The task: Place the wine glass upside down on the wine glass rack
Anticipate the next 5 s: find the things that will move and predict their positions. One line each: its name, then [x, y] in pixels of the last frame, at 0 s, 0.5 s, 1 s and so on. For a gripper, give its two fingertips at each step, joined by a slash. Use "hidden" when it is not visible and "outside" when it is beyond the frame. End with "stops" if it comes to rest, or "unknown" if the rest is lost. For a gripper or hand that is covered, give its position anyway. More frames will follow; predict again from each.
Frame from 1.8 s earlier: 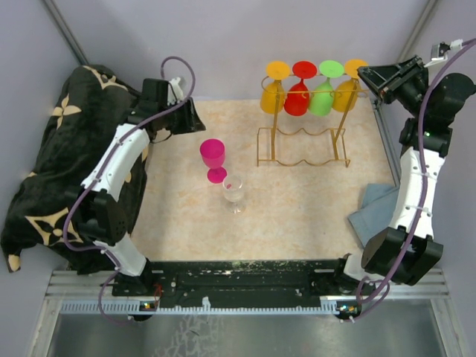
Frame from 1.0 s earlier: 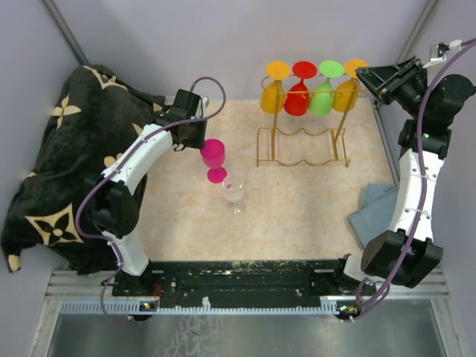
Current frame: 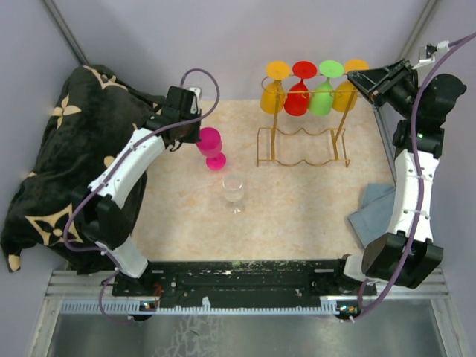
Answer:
pink plastic wine glass: [211, 147] [205, 119] [201, 83] [216, 79] [218, 81] [210, 81] [209, 77] [208, 74] [210, 74] [210, 75] [214, 77]
robot's left gripper: [198, 138]/[198, 138] [188, 115]/[188, 115] [177, 85]/[177, 85] [185, 69]/[185, 69] [200, 78]/[200, 78] [195, 71]/[195, 71] [199, 69]/[199, 69] [198, 69]/[198, 69] [199, 69]/[199, 69] [199, 69]/[198, 69] [202, 71]/[190, 69]
robot's right gripper: [348, 72]/[349, 75] [332, 83]/[333, 86] [326, 81]/[327, 83] [319, 81]/[319, 82] [300, 80]/[298, 81] [288, 80]/[284, 80] [271, 78]/[265, 79] [265, 75]/[258, 74] [258, 76]/[252, 76] [251, 79]/[251, 79] [251, 79]/[251, 79]

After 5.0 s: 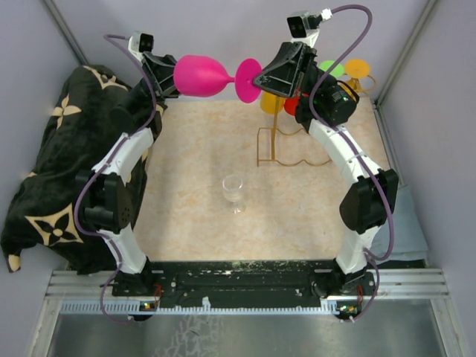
pink plastic wine glass: [214, 77] [227, 71] [289, 50] [350, 34] [380, 45] [396, 71] [375, 100] [365, 110] [364, 108] [362, 106] [359, 106]
robot's left gripper: [202, 71]/[191, 69] [192, 75]/[181, 72] [189, 79]/[179, 76] [190, 81]/[180, 78] [189, 78]/[179, 76] [190, 78]/[181, 76] [191, 80]/[181, 77] stops
robot's right gripper: [251, 79]/[251, 79] [263, 72]/[262, 72] [310, 55]/[310, 55] [357, 36]/[357, 36] [379, 42]/[379, 43] [394, 64]/[395, 64] [376, 90]/[377, 91] [367, 96]/[367, 97] [369, 92]/[370, 93] [368, 90]/[368, 91] [365, 90]/[365, 91]

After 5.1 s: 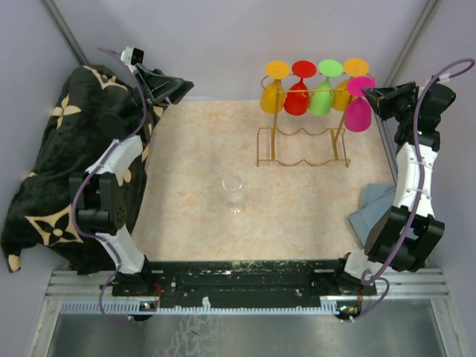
pink plastic wine glass: [358, 106] [356, 112] [363, 115] [356, 116] [350, 115] stops
robot's left gripper: [192, 82]/[183, 79] [192, 82]/[183, 79] [192, 83]/[183, 80] [192, 84]/[183, 80] [194, 92]/[187, 88] [199, 112]/[199, 109] [211, 155]/[218, 154] [214, 176]/[224, 179] [219, 180]/[229, 184] [221, 178]/[229, 181] [226, 181]/[229, 182]
robot's right gripper: [365, 90]/[365, 90] [365, 88]/[365, 92] [371, 87]/[372, 91] [371, 89]/[372, 93] [376, 89]/[378, 94] [377, 90]/[378, 94] [371, 94]/[372, 98] [368, 95]/[369, 100] stops

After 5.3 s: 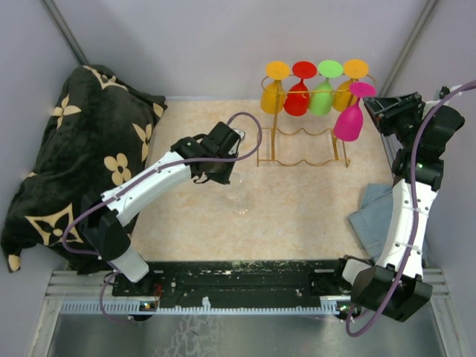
clear wine glass: [237, 193] [240, 186] [242, 171] [240, 143] [229, 117] [218, 91] [216, 82] stops
robot's left gripper: [227, 181]/[228, 181] [227, 181]/[227, 181] [222, 159]/[222, 159] [220, 137]/[220, 137] [207, 110]/[207, 110] [201, 86]/[201, 86] [199, 78]/[199, 78] [201, 79]/[201, 79] [200, 78]/[200, 78] stops
robot's right gripper: [367, 98]/[368, 102] [367, 97]/[368, 102] [366, 95]/[367, 99] [349, 89]/[350, 93] [325, 82]/[325, 84] [303, 89]/[300, 89] [291, 84]/[284, 83] [272, 84]/[264, 83] [265, 85]/[257, 84] [255, 86]/[254, 86] [253, 87]/[253, 87]

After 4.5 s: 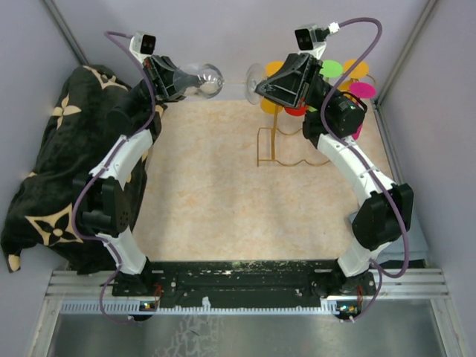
clear wine glass: [216, 82] [219, 83] [227, 77] [249, 76] [267, 82] [288, 103] [313, 120] [325, 117] [334, 113] stops
robot's left gripper: [201, 77]/[201, 77] [204, 78]/[198, 77] [206, 84]/[199, 82] [194, 87]/[188, 85] [186, 88]/[180, 86] stops
robot's right gripper: [255, 86]/[254, 86] [253, 87]/[252, 87] [259, 78]/[258, 78] [282, 61]/[282, 61] [291, 76]/[291, 77] [305, 98]/[305, 98] [323, 109]/[323, 109] [334, 106]/[334, 106] [342, 100]/[342, 100] stops

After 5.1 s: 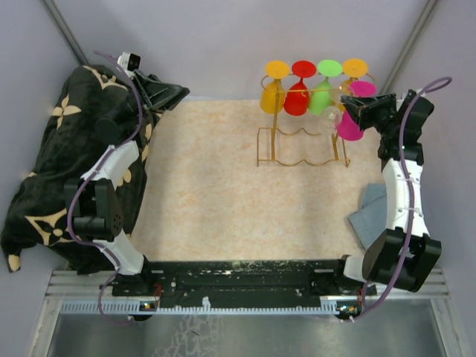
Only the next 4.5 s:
robot's left gripper: [187, 88]/[180, 86] [187, 88]/[180, 86] [187, 88]/[181, 86] [187, 89]/[181, 87] [187, 89]/[181, 87] [188, 91]/[181, 88] [193, 97]/[185, 93] [200, 112]/[195, 109] [198, 126]/[202, 126] [194, 145]/[201, 146]
robot's right gripper: [344, 98]/[344, 98] [340, 95]/[339, 96] [337, 96]/[337, 96] [335, 93]/[335, 97] [335, 91]/[335, 98] [336, 92]/[336, 101] [336, 95]/[338, 104] [332, 101]/[340, 116] [334, 116]/[349, 129] [338, 122]/[355, 134]

